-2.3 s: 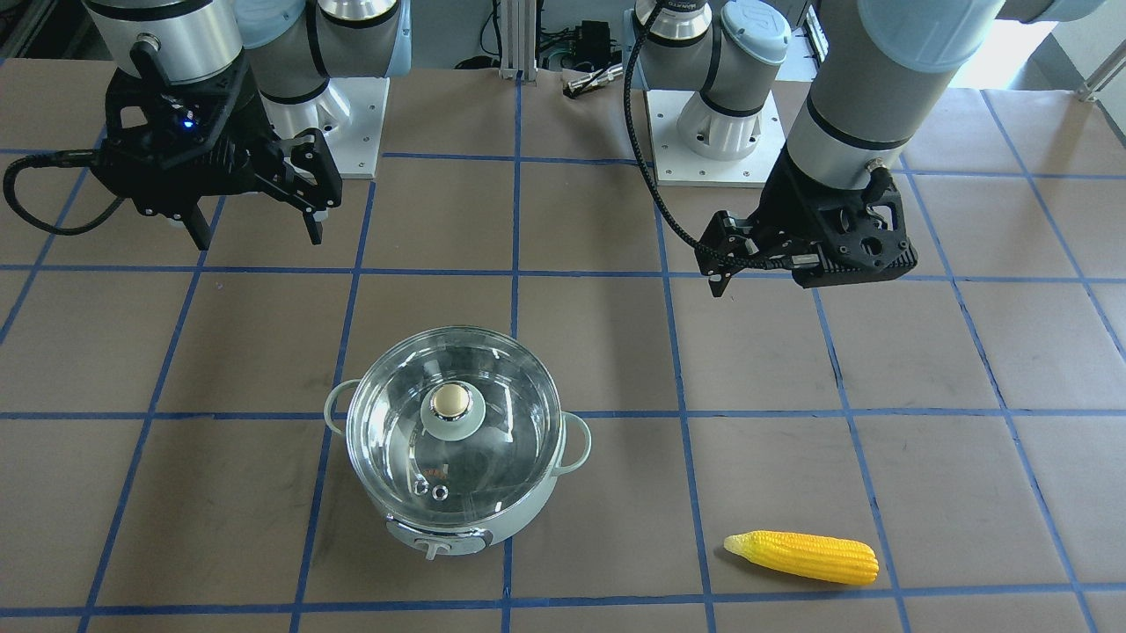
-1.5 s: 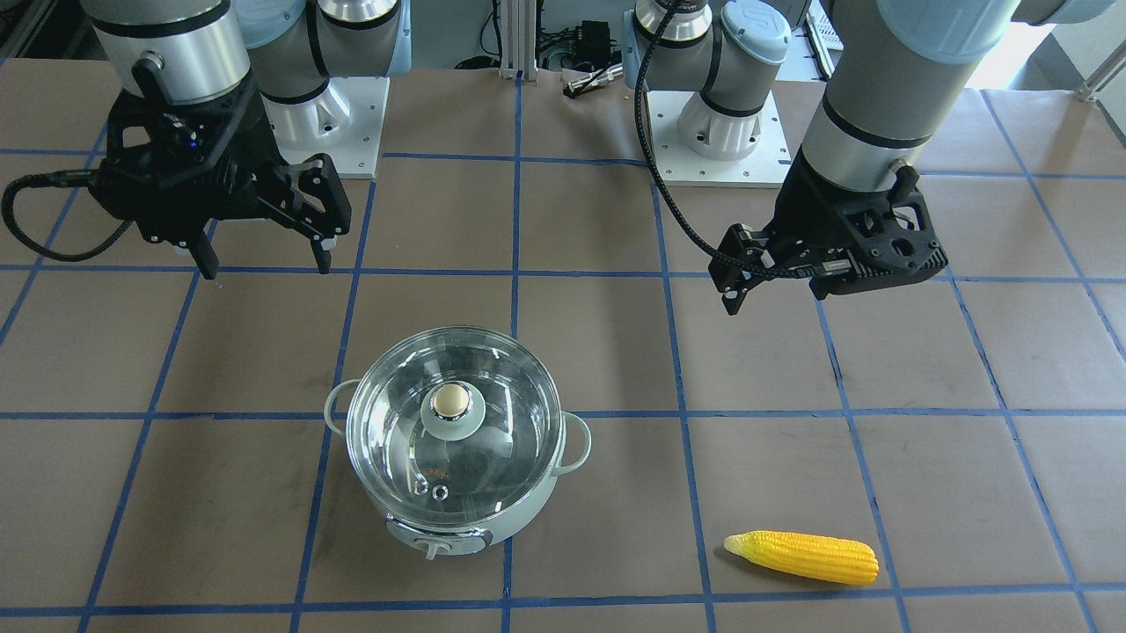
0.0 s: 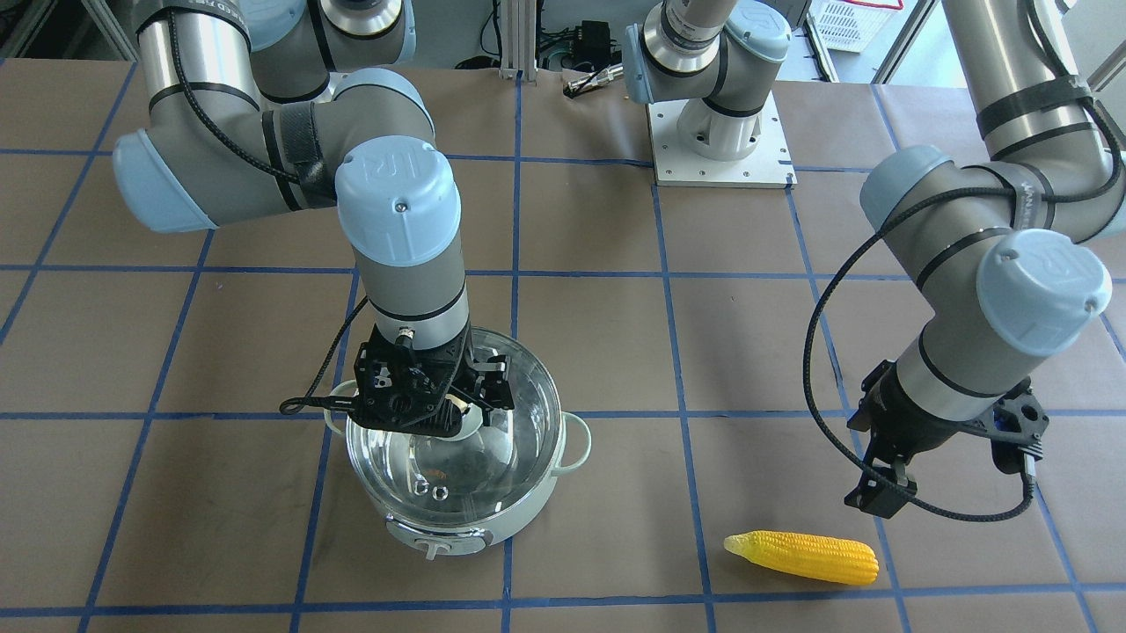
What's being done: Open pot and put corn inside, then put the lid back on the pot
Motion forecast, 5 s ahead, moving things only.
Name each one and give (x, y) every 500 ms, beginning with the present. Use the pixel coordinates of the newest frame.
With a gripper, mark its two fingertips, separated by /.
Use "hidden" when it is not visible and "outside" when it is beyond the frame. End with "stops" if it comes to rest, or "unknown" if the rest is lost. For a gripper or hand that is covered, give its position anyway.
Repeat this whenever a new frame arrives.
glass pot lid: (454, 422) (454, 422) (434, 414) (367, 389) (264, 362) (137, 334) (10, 306) (0, 304) stops
yellow corn cob: (802, 557) (802, 557) (802, 557) (802, 557) (801, 558) (798, 558) (796, 559) (763, 532) (713, 501) (610, 465) (507, 430)
robot's left gripper: (850, 443)/(852, 514) (831, 484)/(835, 553) (812, 508)/(817, 576) (823, 526)/(830, 596) (818, 527)/(825, 597) (811, 526)/(816, 595) (796, 547)/(800, 581) (813, 533)/(820, 569) (710, 494)/(710, 521) (545, 437)/(537, 460) (475, 407)/(467, 429)
robot's right gripper: (484, 419)/(405, 410) (483, 421)/(416, 412) (475, 421)/(434, 416) (450, 392)/(405, 391) (223, 331)/(167, 336) (19, 290)/outside outside stops

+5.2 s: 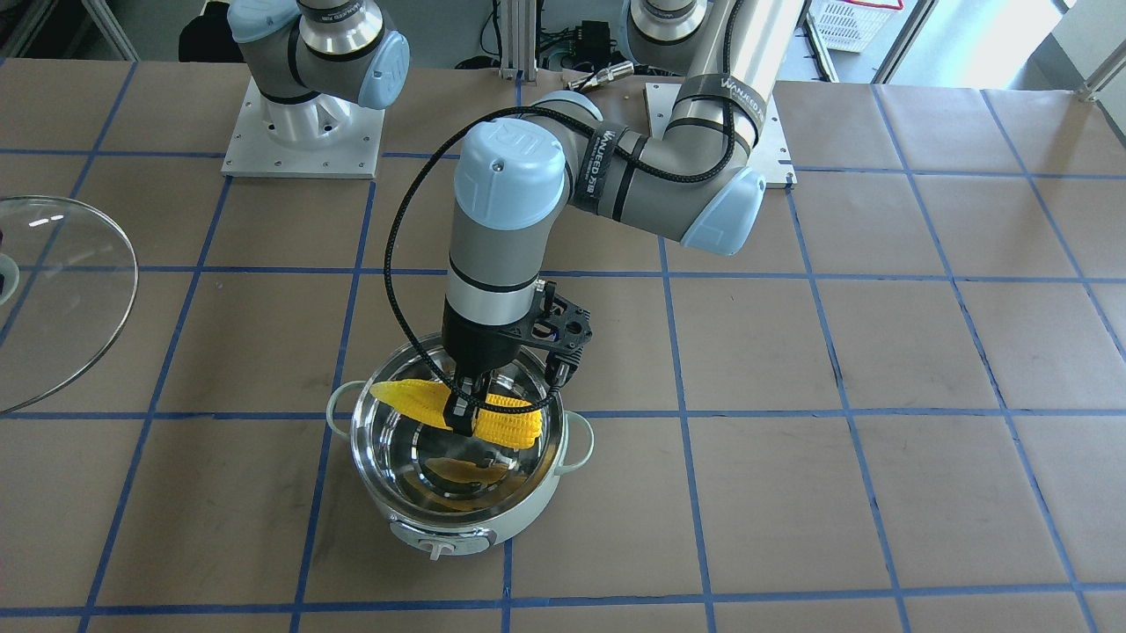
glass pot lid: (0, 304) (0, 304) (22, 311) (61, 325) (101, 338) (187, 359) (301, 384) (415, 409) (450, 418) stops
yellow corn cob: (459, 413) (460, 425) (463, 431) (467, 433) stops
robot's left gripper: (471, 412)/(463, 434) (473, 425)/(466, 447) (476, 413)/(461, 458) (467, 385)/(436, 444) (542, 403)/(481, 443) (702, 419)/(630, 442) (796, 364)/(715, 383) (807, 323)/(723, 340) (823, 326)/(737, 334) (850, 306)/(765, 315) (830, 281)/(751, 294)
robot's right gripper: outside outside outside outside (66, 307)/(9, 313) (238, 352)/(185, 354) (404, 386)/(358, 384) (457, 408)/(414, 405) (463, 418)/(421, 414) stops

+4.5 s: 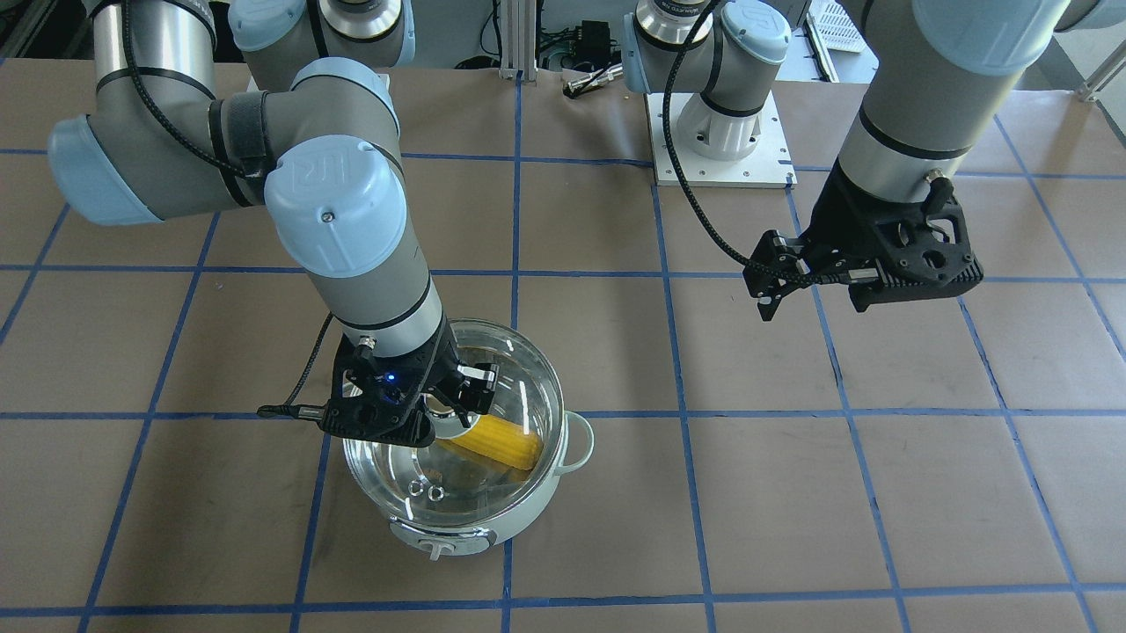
robot's left gripper: (850, 306)/(765, 315) (830, 281)/(751, 294) (823, 281)/(747, 296) (826, 282)/(750, 298) (824, 285)/(748, 301) (823, 290)/(748, 306) (823, 291)/(747, 307) (826, 285)/(750, 301) stops
robot's right gripper: (466, 418)/(425, 413) (468, 415)/(427, 410) (468, 414)/(428, 409) (468, 414)/(428, 409) (468, 414)/(428, 409) (473, 415)/(422, 406) (476, 407)/(408, 398) (380, 310)/(282, 313) (262, 219)/(153, 228) stops

